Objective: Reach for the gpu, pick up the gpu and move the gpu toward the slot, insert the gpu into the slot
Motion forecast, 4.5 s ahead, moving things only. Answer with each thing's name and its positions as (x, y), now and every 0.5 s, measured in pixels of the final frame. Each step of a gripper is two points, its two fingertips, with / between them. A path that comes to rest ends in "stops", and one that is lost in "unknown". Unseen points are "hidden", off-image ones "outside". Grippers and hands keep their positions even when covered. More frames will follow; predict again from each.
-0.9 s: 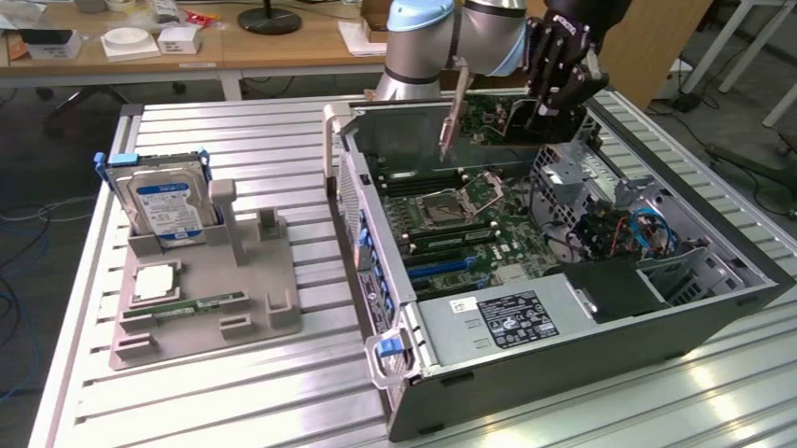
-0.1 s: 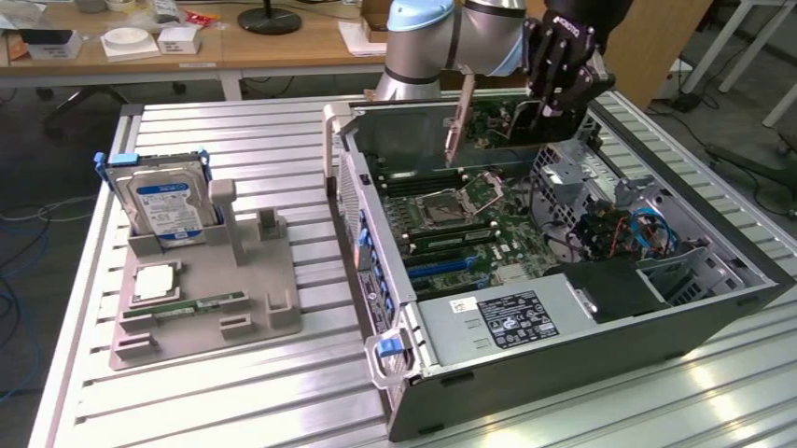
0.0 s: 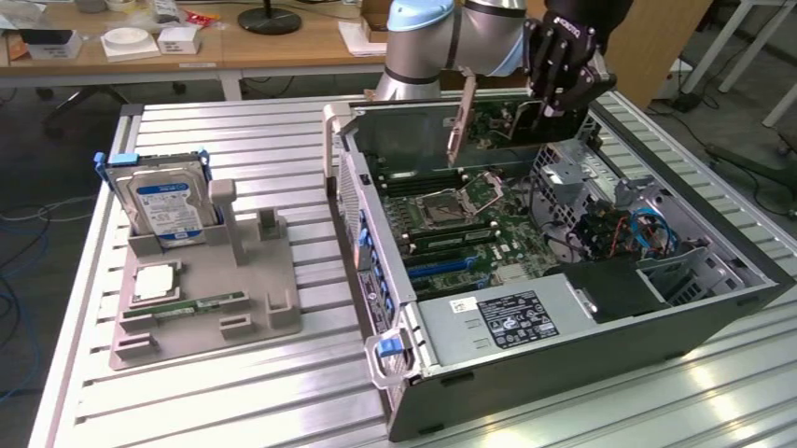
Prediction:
green graphics card: (517, 121) (516, 121) (516, 122) (516, 123) (516, 128) (516, 133) (517, 139) (517, 149) (517, 158) (517, 164)
gripper: (530, 123)/(537, 132) (529, 123)/(536, 132) (529, 124)/(536, 133) (529, 126)/(536, 135) (529, 130)/(535, 139) (530, 135)/(537, 144) (531, 141)/(537, 150) (531, 148)/(537, 158) (533, 161)/(540, 171) (532, 169)/(538, 178)

